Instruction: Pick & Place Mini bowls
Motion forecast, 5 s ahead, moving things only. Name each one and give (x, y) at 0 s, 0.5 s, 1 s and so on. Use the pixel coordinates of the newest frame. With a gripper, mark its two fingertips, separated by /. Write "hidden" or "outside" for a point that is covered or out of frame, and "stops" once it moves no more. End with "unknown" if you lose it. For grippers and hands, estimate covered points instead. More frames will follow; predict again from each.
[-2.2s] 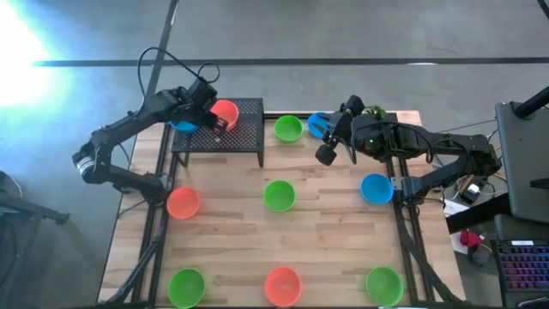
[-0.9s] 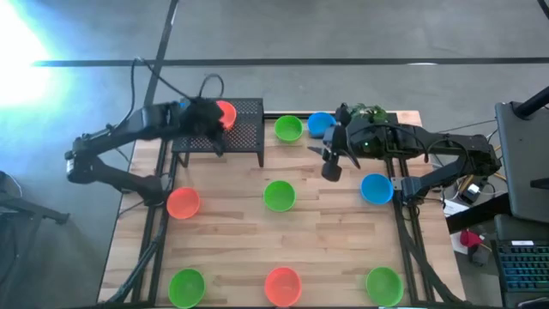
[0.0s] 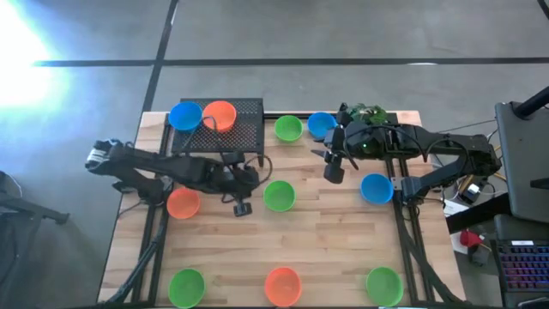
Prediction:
green mini bowl: (279, 196) (279, 196) (279, 196) (279, 196) (277, 198) (275, 198) (269, 188) (256, 152) (253, 124) (252, 118) (251, 117)
robot's left gripper: (256, 183)/(257, 187) (261, 187)/(263, 190) (262, 186)/(265, 188) (264, 187)/(267, 189) (264, 190)/(268, 192) (265, 193)/(265, 194) (260, 182)/(260, 182) (246, 141)/(246, 141) (245, 112)/(245, 112) (243, 109)/(243, 109) (241, 106)/(241, 106)

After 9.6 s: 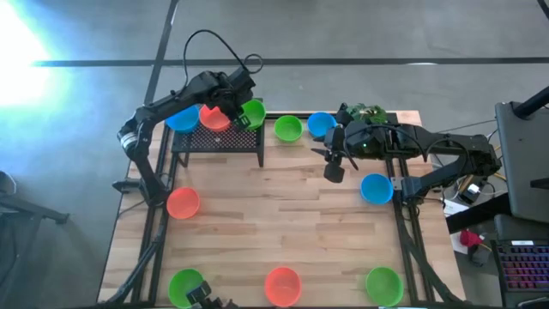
robot's left gripper: (234, 109)/(236, 112) (237, 107)/(238, 111) (225, 149)/(227, 152) (216, 180)/(219, 182) (197, 197)/(201, 198) (192, 202)/(196, 203) (194, 205)/(197, 206) (197, 206)/(200, 207) (198, 206)/(201, 207) stops

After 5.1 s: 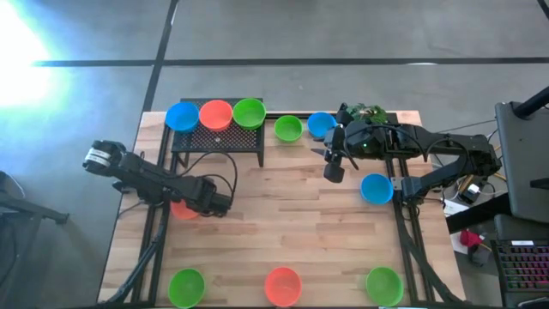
red mini bowl: (186, 203) (190, 201) (216, 191) (216, 165) (216, 140) (215, 114) stops
robot's left gripper: (200, 205)/(203, 206) (206, 208)/(206, 208) (222, 202)/(223, 202) (230, 163)/(230, 163) (224, 126)/(224, 126) (220, 124)/(220, 124) stops

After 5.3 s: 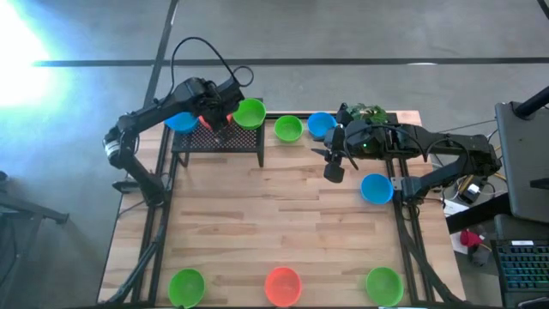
green mini bowl: (186, 288) (186, 288) (186, 288) (186, 288) (186, 288) (186, 288) (186, 288) (186, 288) (190, 285) (205, 271) (221, 228)
robot's left gripper: (218, 118)/(220, 122) (219, 106)/(222, 111) (224, 130)/(227, 135) (219, 185)/(219, 192) (213, 233)/(213, 240) (204, 265)/(202, 271) (198, 267)/(197, 273) (195, 268)/(194, 274) (193, 270)/(193, 270) (205, 266)/(205, 266) (221, 216)/(221, 216)

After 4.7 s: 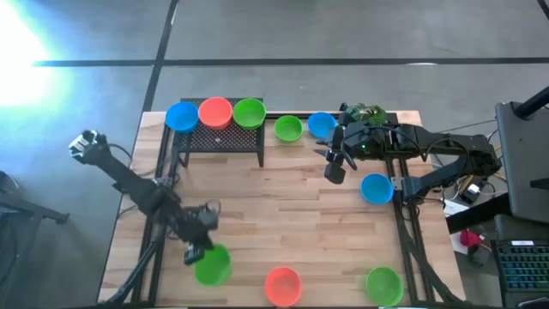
green mini bowl: (212, 264) (226, 204) (245, 136) (247, 117) (248, 109) stops
robot's left gripper: (214, 249)/(214, 249) (222, 190)/(222, 190) (236, 126)/(236, 126) (238, 105)/(238, 105) (236, 100)/(236, 100) (235, 100)/(235, 100) (235, 100)/(236, 101) (233, 98)/(237, 102) (235, 89)/(239, 93) (239, 96)/(242, 100) (238, 91)/(242, 95)

